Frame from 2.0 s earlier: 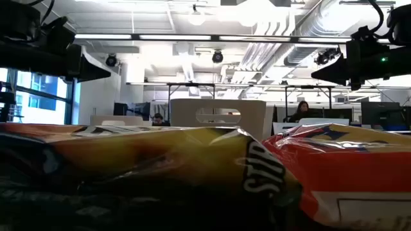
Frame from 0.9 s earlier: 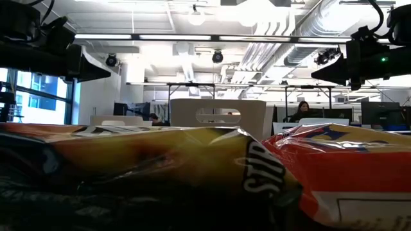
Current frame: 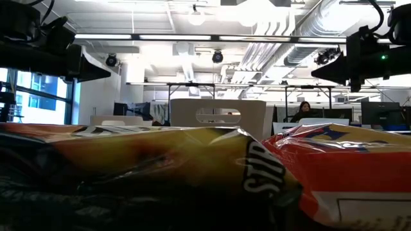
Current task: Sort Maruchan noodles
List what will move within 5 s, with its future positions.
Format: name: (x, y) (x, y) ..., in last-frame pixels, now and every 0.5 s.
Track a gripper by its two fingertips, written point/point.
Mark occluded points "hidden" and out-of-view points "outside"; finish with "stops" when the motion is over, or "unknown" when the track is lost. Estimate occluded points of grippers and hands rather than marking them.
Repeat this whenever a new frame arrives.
white plastic bin with handle slots: (218, 126) (218, 126) (218, 126) (218, 126) (218, 126) (218, 126) (218, 126) (218, 126) (215, 126) (200, 126) (196, 126)
yellow Maruchan noodle packet: hidden hidden hidden hidden hidden hidden hidden hidden (288, 145) (276, 145) (276, 145)
robot's right gripper: (312, 74)/(312, 74) (316, 32)/(316, 32) (290, 71)/(290, 71) (310, 117)/(323, 123) (312, 142)/(329, 146) (316, 139)/(318, 140) (312, 119)/(314, 120) (296, 140)/(323, 152) (289, 145)/(303, 154) (286, 140)/(288, 142) (275, 112)/(275, 112)

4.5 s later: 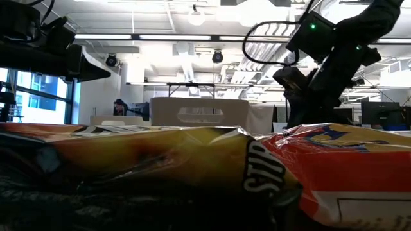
white plastic bin with handle slots: (200, 126) (196, 126) (193, 125) stops
robot's right gripper: (286, 140)/(288, 142) (275, 112)/(275, 112) (274, 89)/(276, 90) (269, 131)/(282, 133) (265, 141)/(271, 146) (268, 133)/(268, 134) (264, 120)/(264, 120) (281, 125)/(286, 127) (261, 135)/(271, 145) (268, 145)/(274, 152) (265, 147)/(266, 147)

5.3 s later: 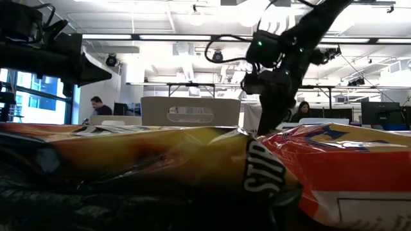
yellow Maruchan noodle packet: (266, 142) (264, 124) (254, 87) (229, 91) (205, 95) (194, 104) (192, 116) (191, 123) stops
robot's left gripper: (111, 77)/(111, 77) (113, 81)/(113, 81) (115, 91)/(115, 91) stops
robot's right gripper: (259, 136)/(259, 136) (251, 111)/(251, 111) (245, 70)/(245, 70) (211, 46)/(211, 46) (192, 68)/(192, 68) (190, 97)/(190, 97) (185, 110)/(187, 102) (187, 100)/(193, 100) (196, 107)/(200, 111) (198, 110)/(198, 110) (198, 106)/(198, 106)

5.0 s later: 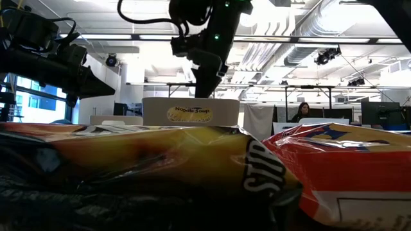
white plastic bin with handle slots: (191, 125) (192, 125) (195, 125) (196, 125) (196, 125) (196, 125) (196, 125) (200, 125) stops
yellow Maruchan noodle packet: (191, 121) (194, 112) (192, 121) (192, 122) (192, 122) (192, 122) (192, 122) (196, 122) stops
robot's left gripper: (114, 93)/(114, 93) (114, 93)/(114, 93) (114, 93)/(114, 93) (114, 93)/(114, 93) (114, 93)/(114, 93) (114, 93)/(114, 93) (114, 93)/(114, 93) (114, 93)/(114, 93) (115, 87)/(115, 87) (119, 83)/(119, 82) (126, 88)/(126, 88)
robot's right gripper: (198, 106)/(198, 106) (197, 96)/(197, 96) (195, 106)/(195, 106) (197, 109)/(199, 103) (216, 92)/(216, 84) (216, 111)/(216, 111) (223, 115)/(223, 115) (227, 108)/(227, 108) (220, 97)/(220, 97) (225, 82)/(225, 82) (232, 118)/(239, 124)

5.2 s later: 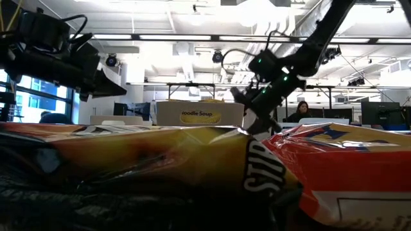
red noodle packet: hidden hidden hidden (229, 110) (254, 82) (258, 81) (249, 122) (250, 126) (250, 126) (253, 125) (267, 122)
robot's right gripper: (226, 128)/(239, 138) (211, 130)/(224, 144) (212, 130)/(215, 133) (219, 102)/(221, 105) (256, 67)/(257, 67) (256, 73)/(256, 73) (244, 116)/(244, 115) (241, 104)/(246, 104) (241, 119)/(246, 120) (242, 121)/(245, 121) (247, 99)/(247, 99)

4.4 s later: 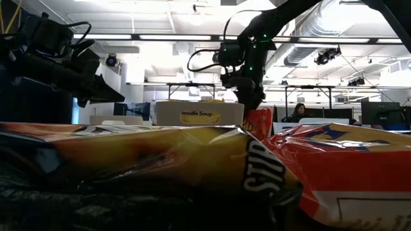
red noodle packet: (250, 126) (265, 122) (279, 119) (293, 116) (288, 121) (288, 127) stops
low white plastic bin: (311, 133) (312, 133) (312, 132) (312, 132) (303, 133) (300, 133) stops
robot's right gripper: (242, 120)/(245, 121) (241, 106)/(242, 106) (282, 87)/(282, 87) (290, 112)/(290, 112) (286, 114)/(286, 114) (287, 115)/(286, 113) (289, 115)/(288, 113) (287, 101)/(286, 99) (248, 75)/(248, 75) (204, 67)/(204, 67) (175, 59)/(175, 59)

